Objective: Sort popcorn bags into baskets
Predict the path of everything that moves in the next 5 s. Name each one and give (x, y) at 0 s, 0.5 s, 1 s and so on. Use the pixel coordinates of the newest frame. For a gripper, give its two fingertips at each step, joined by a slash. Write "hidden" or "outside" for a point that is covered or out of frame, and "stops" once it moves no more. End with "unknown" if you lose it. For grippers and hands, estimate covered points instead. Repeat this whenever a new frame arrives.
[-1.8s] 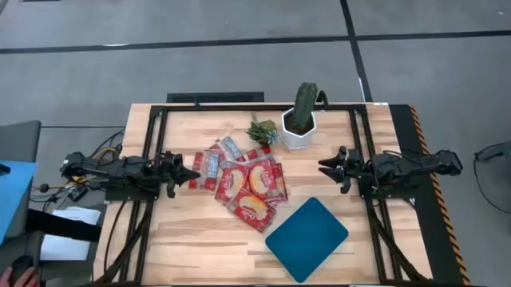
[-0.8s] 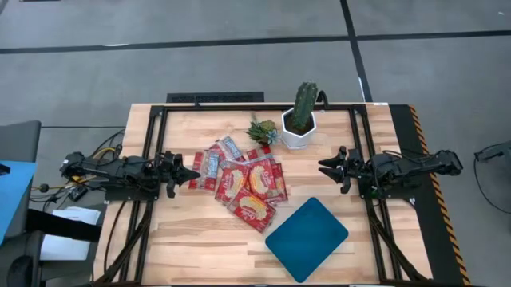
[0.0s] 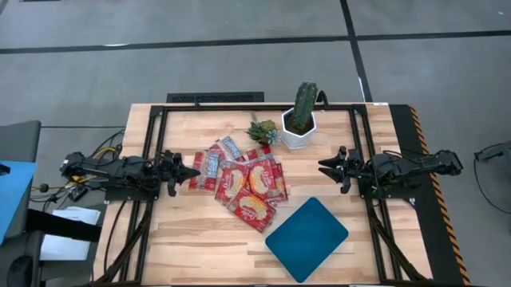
red popcorn bag: (261, 177) (261, 177) (261, 177) (261, 177) (261, 177) (261, 177) (261, 177) (260, 176) (260, 175) (270, 194) (282, 218)
robot's left gripper: (200, 172)/(200, 172) (200, 171)/(200, 171) (198, 158)/(198, 158) (196, 153)/(196, 153) (194, 151)/(194, 151) (196, 145)/(195, 150) (211, 161)/(216, 167) (212, 166)/(219, 172) (211, 164)/(218, 170) stops
robot's right gripper: (318, 168)/(318, 161) (318, 167)/(318, 160) (318, 164)/(318, 159) (329, 153)/(327, 149) (333, 149)/(332, 145) (299, 170)/(303, 160) (276, 181)/(284, 174) (268, 190)/(276, 183) (270, 185)/(271, 184) (290, 190)/(290, 190) (312, 236)/(312, 236)

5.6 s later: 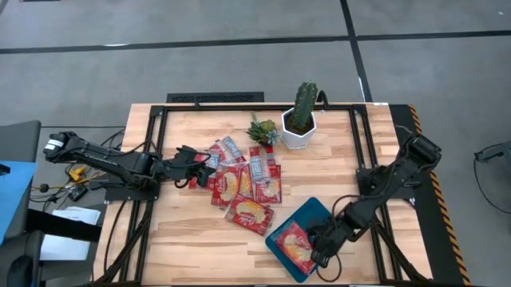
red popcorn bag: (249, 214) (249, 214) (249, 214) (249, 214) (249, 214) (249, 215) (251, 214) (253, 206) (252, 190) (273, 186) (301, 210)
robot's right gripper: (314, 251)/(315, 250) (312, 256)/(314, 248) (311, 242)/(312, 234) (281, 197)/(281, 190) (251, 203)/(251, 189) (249, 207)/(250, 193) (252, 208)/(253, 197) (256, 202)/(256, 201) (252, 181)/(252, 181) (278, 176)/(278, 176) (308, 206)/(309, 206)

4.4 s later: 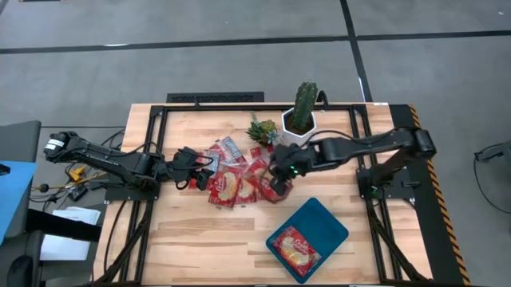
red popcorn bag: (267, 180) (298, 207) (315, 222) (315, 228) stops
robot's left gripper: (207, 164)/(215, 171) (207, 164)/(215, 172) (206, 163)/(215, 170) (206, 163)/(215, 170) (207, 162)/(215, 170) (227, 155)/(232, 161) (252, 164)/(257, 170) (259, 173)/(264, 179) stops
robot's right gripper: (272, 174)/(272, 173) (303, 200)/(303, 200) (322, 216)/(323, 215) (322, 220)/(323, 220) (320, 221)/(325, 215) (300, 184)/(309, 177) (282, 169)/(292, 164) (275, 170)/(285, 165) (274, 165)/(284, 161) (269, 169)/(277, 165) (274, 167)/(274, 167)

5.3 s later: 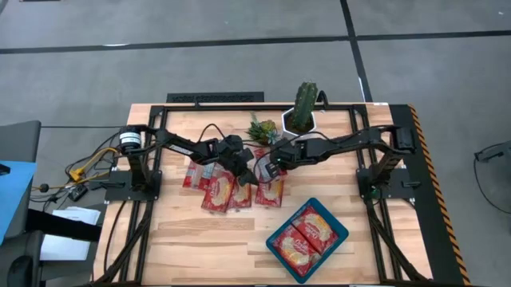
red popcorn bag with white label: (271, 163) (277, 195) (284, 227) (293, 247) (297, 252) stops
robot's left gripper: (257, 177)/(260, 182) (254, 169)/(255, 175) (244, 158)/(244, 165) (242, 159)/(242, 167) (242, 158)/(243, 165) (242, 157)/(243, 165) (243, 164)/(245, 173) (251, 183)/(253, 189) (255, 180)/(257, 183) (259, 182)/(260, 185) (262, 186)/(263, 189)
robot's right gripper: (278, 164)/(279, 164) (285, 175)/(285, 175) (293, 225)/(294, 225) (305, 246)/(305, 245) (307, 247)/(308, 245) (303, 248)/(306, 241) (293, 210)/(298, 204) (287, 187)/(296, 182) (281, 182)/(292, 179) (277, 182)/(288, 181) (274, 184)/(284, 183)

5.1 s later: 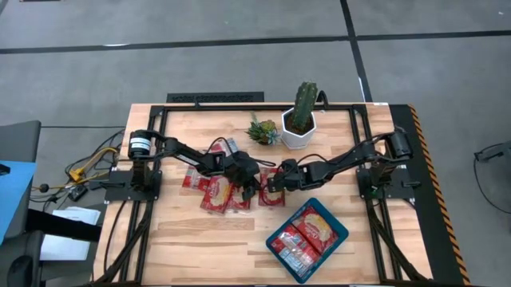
red popcorn bag: (272, 187) (272, 185) (287, 200) (302, 216) (316, 231) stops
red popcorn bag: (238, 190) (238, 190) (238, 190) (238, 190) (239, 190) (239, 190) (239, 190) (240, 191) (243, 192) (246, 194) (250, 194)
red popcorn bag: (218, 192) (218, 192) (218, 192) (218, 192) (218, 192) (218, 192) (218, 192) (220, 193) (223, 194) (227, 196) (228, 198)
robot's left gripper: (262, 186)/(263, 189) (262, 186)/(263, 188) (258, 176)/(259, 179) (241, 146)/(242, 149) (239, 145)/(240, 149) (235, 148)/(237, 152) (209, 160)/(211, 163) (217, 176)/(217, 177) (226, 182)/(226, 182) (232, 187)/(232, 187) (235, 185)/(235, 185)
robot's right gripper: (274, 184)/(283, 183) (276, 183)/(277, 182) (283, 170)/(283, 170) (305, 200)/(305, 199) (319, 223)/(320, 223) (317, 226)/(320, 220) (301, 191)/(306, 184) (264, 177)/(271, 172) (252, 184)/(260, 181) (253, 186)/(260, 184) (256, 183)/(257, 183)

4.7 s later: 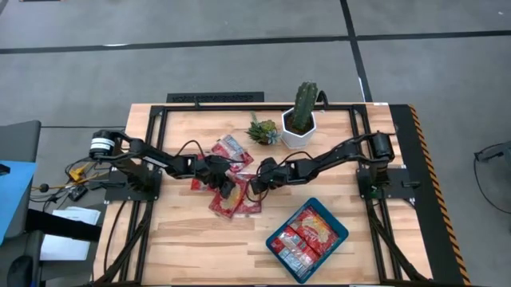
red popcorn bag: (248, 195) (251, 194) (259, 181) (287, 230) (295, 252) stops
red popcorn bag with white label: (206, 171) (205, 172) (205, 172) (205, 172) (205, 172) (205, 172) (207, 172) (214, 172) (221, 171) stops
robot's left gripper: (234, 187)/(234, 187) (235, 185)/(235, 185) (224, 171)/(224, 171) (215, 162)/(215, 162) (214, 163)/(214, 163) (207, 166)/(207, 166) (192, 172)/(192, 172) (199, 174)/(199, 174) (207, 174)/(207, 174) (209, 174)/(209, 174) (212, 172)/(212, 172)
robot's right gripper: (254, 185)/(260, 183) (256, 181)/(256, 181) (265, 168)/(265, 168) (289, 213)/(289, 213) (295, 236)/(295, 236) (297, 238)/(300, 231) (277, 187)/(282, 181) (247, 174)/(253, 171) (231, 175)/(237, 172) stops

